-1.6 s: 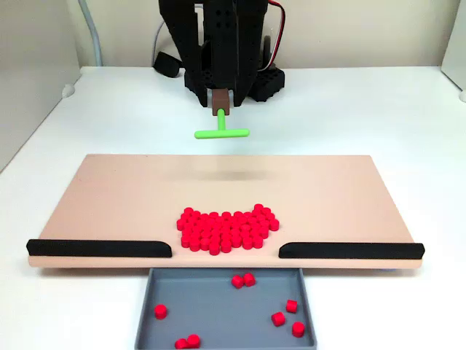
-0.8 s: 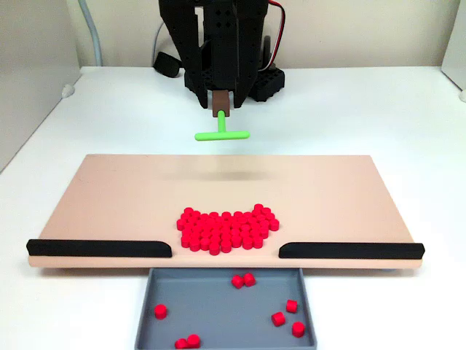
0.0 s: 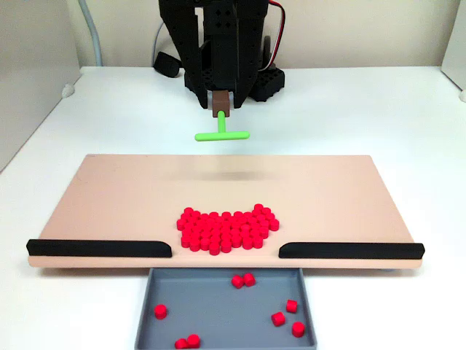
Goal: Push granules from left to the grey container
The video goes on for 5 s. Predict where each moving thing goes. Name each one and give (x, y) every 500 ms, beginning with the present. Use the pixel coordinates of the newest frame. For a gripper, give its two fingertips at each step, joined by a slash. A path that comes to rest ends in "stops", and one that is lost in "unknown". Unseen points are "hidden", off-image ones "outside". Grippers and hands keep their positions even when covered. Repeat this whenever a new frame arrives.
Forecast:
green T-shaped pusher with brown handle: (221, 118) (225, 122) (228, 126) (231, 128) (246, 122) (266, 120) (280, 124) (295, 134) (305, 146) (315, 159) (324, 170)
black robot gripper: (205, 106)/(237, 106) (209, 110)/(240, 109) (212, 113)/(243, 112) (216, 114)/(246, 114) (236, 109)/(267, 111) (263, 106)/(292, 110) (281, 109)/(308, 116) (302, 115)/(327, 126) (318, 128)/(341, 140) (333, 140)/(355, 155) (346, 152)/(366, 169)

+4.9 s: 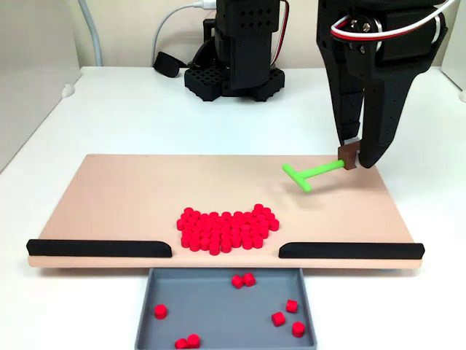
green T-shaped pusher with brown handle: (323, 168) (326, 177) (328, 186) (329, 194) (328, 196) (329, 204) (330, 216) (328, 218) (326, 219) (321, 221) (316, 222)
black robot gripper: (345, 150)/(366, 166) (351, 160)/(369, 178) (357, 169)/(372, 190) (361, 178)/(373, 200) (360, 182)/(372, 204) (361, 189)/(373, 212) (362, 202)/(372, 227) (360, 206)/(370, 232) (358, 207)/(368, 233) (353, 209)/(363, 235) (348, 210)/(358, 236)

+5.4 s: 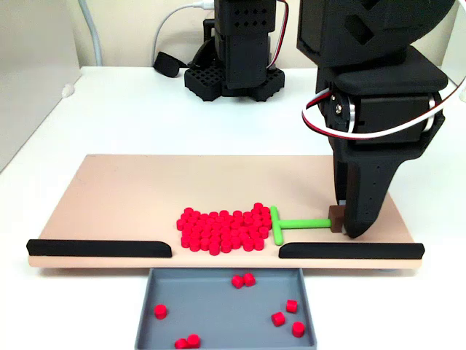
green T-shaped pusher with brown handle: (310, 223) (306, 224) (301, 226) (298, 227) (294, 227) (290, 229) (287, 231) (283, 233) (281, 234) (275, 235) (272, 234)
pile of red granules: (225, 229) (224, 229) (222, 229) (221, 229) (220, 230) (218, 230) (216, 230) (214, 229) (212, 229) (210, 229) (208, 228)
black robot gripper: (342, 210)/(352, 236) (337, 211)/(348, 237) (333, 211)/(345, 237) (329, 211)/(342, 238) (325, 211)/(339, 238) (321, 212)/(335, 239) (317, 213)/(333, 240) (312, 213)/(330, 240) (309, 214)/(327, 241) (303, 214)/(322, 241) (300, 213)/(319, 240)

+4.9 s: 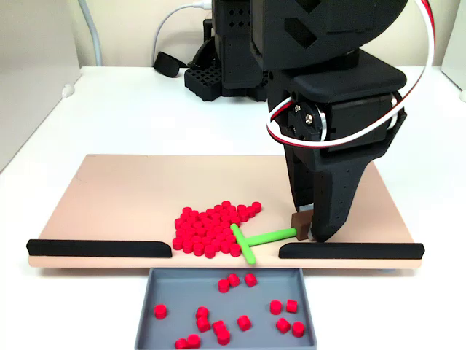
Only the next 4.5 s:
green T-shaped pusher with brown handle: (272, 236) (270, 227) (291, 190) (291, 136) (280, 84) (232, 50) (229, 58) (227, 66) (220, 69) (223, 69)
black robot gripper: (301, 214)/(320, 241) (299, 209)/(315, 236) (320, 171)/(339, 195) (314, 117)/(337, 137) (294, 66)/(321, 81) (227, 39)/(258, 42) (216, 49)/(248, 50) (213, 57)/(246, 58) (207, 59)/(239, 60) (209, 59)/(241, 60)

